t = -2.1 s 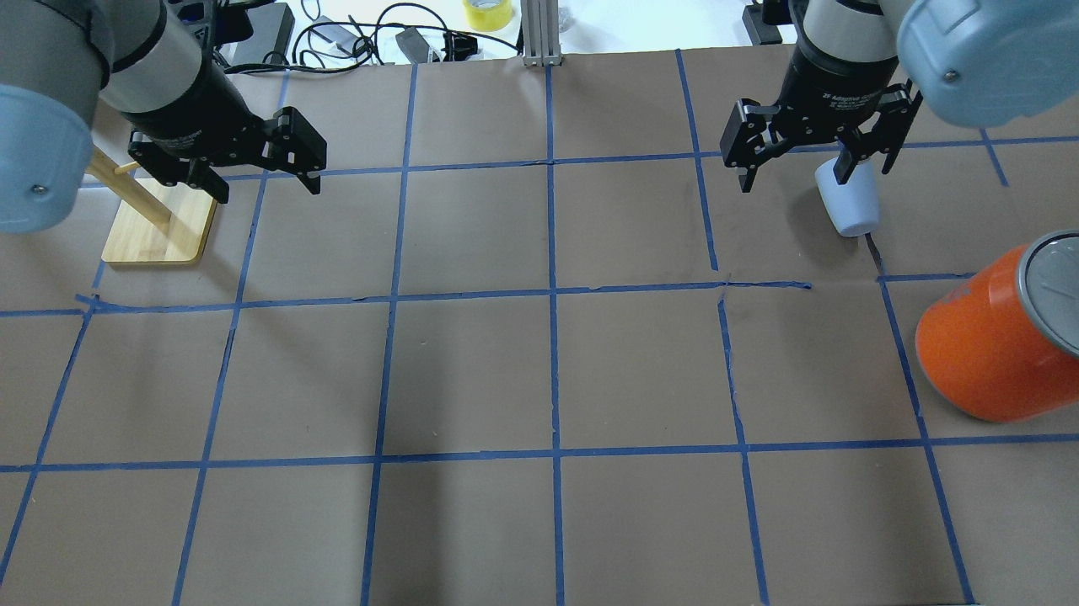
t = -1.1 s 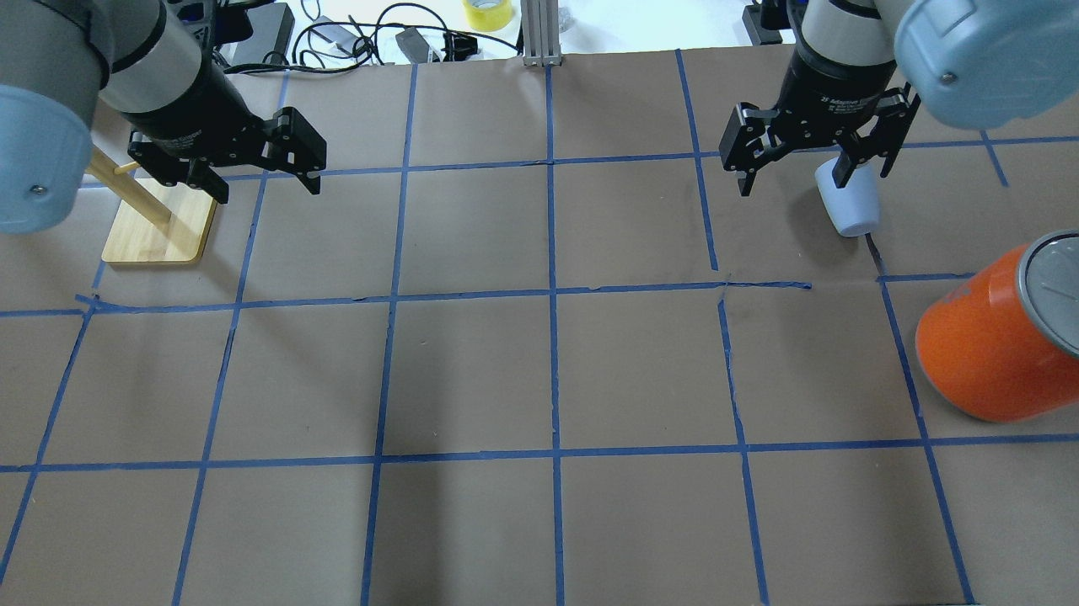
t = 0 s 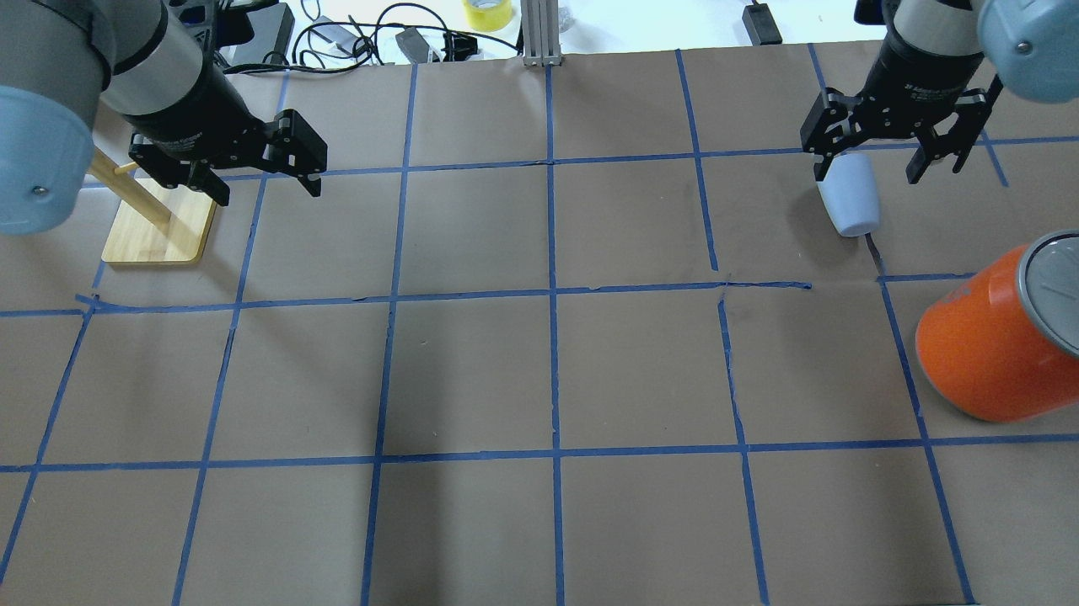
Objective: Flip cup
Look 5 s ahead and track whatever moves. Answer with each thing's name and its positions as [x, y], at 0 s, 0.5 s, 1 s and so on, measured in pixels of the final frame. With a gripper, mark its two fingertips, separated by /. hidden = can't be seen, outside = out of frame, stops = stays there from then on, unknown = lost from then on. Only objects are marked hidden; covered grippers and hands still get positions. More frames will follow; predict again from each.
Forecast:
light blue cup: [848, 195] [848, 195] [848, 195] [848, 195] [846, 192] [841, 186] [837, 179] [746, 161] [666, 170] hidden [510, 226]
robot's right gripper: [819, 175]/[904, 177] [822, 147]/[898, 151] [834, 156]/[902, 159] [821, 176]/[884, 179] [812, 195]/[873, 198] [813, 187]/[869, 190] [810, 167]/[861, 169] [719, 147]/[770, 141] [619, 172]/[663, 148] [563, 205]/[588, 163] [502, 246]/[506, 198]

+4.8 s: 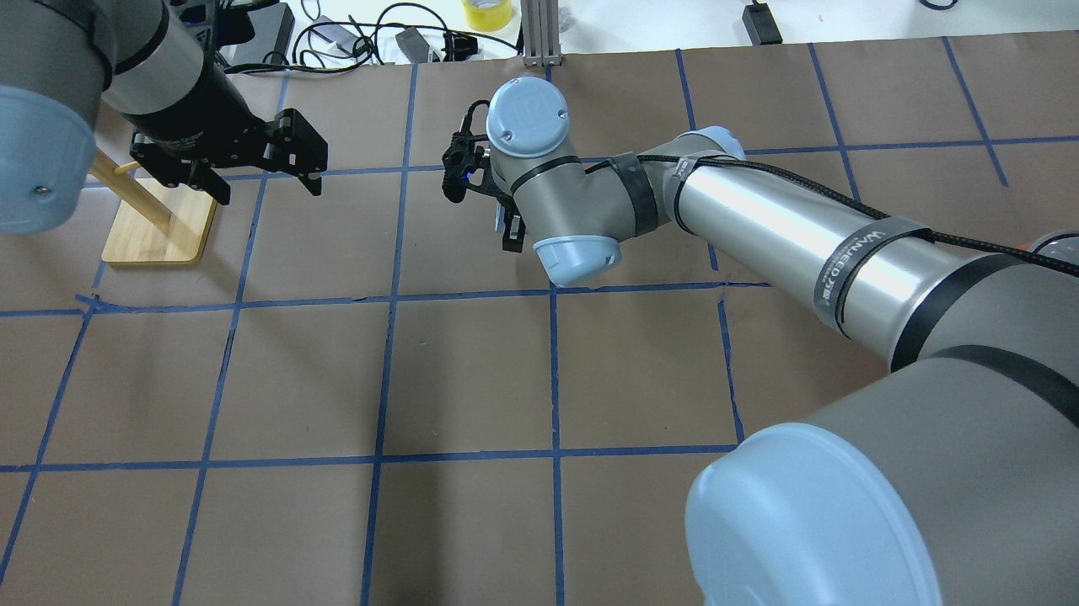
light blue cup: [519, 217] [493, 243] [482, 266] [472, 271] [459, 271] stops
robot's left gripper: [231, 197]/[315, 188] [231, 198]/[315, 188] [231, 198]/[315, 188] [231, 198]/[314, 188] [230, 197]/[314, 188] [230, 197]/[314, 188] [230, 197]/[314, 188] [235, 201]/[318, 191] [303, 224]/[374, 211] [380, 254]/[434, 242] [402, 264]/[447, 248]
robot's right gripper: [516, 235]/[525, 188] [487, 263]/[485, 216] [476, 287]/[472, 241] [461, 294]/[458, 245] [446, 285]/[451, 230] [490, 224]/[507, 171] [613, 128]/[661, 92] [743, 100]/[820, 90] [770, 126]/[856, 123] [769, 136]/[854, 134] [756, 140]/[843, 136]

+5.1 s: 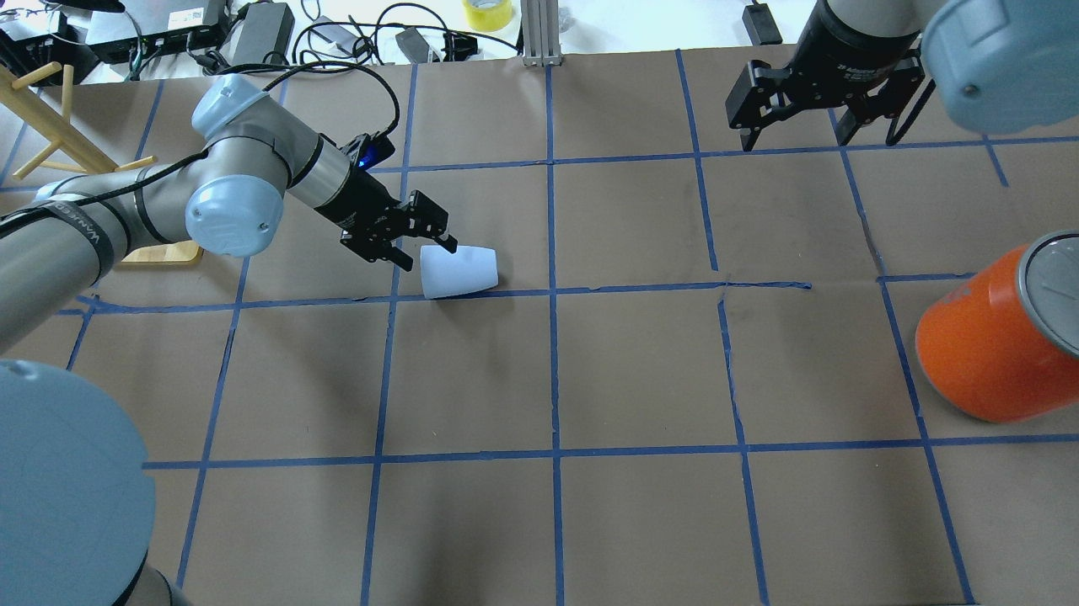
light blue cup: [459, 271] [465, 268] [452, 246] [371, 202] [333, 192] [321, 198] [312, 203] stops
robot's left gripper: [410, 264]/[452, 247] [440, 259]/[467, 243] [449, 226]/[452, 223] [385, 166]/[388, 164] [317, 168]/[321, 168] [316, 176]/[319, 175] [306, 185]/[324, 183] [276, 168]/[340, 163] [246, 145]/[329, 136] [263, 172]/[346, 171] [280, 200]/[359, 202]
robot's right gripper: [749, 143]/[836, 138] [736, 151]/[822, 144] [735, 156]/[820, 149] [735, 158]/[821, 151] [735, 159]/[820, 152] [734, 165]/[819, 158] [734, 167]/[819, 160] [734, 168]/[819, 161] [744, 169]/[830, 160] [752, 178]/[841, 168] [745, 185]/[835, 178]

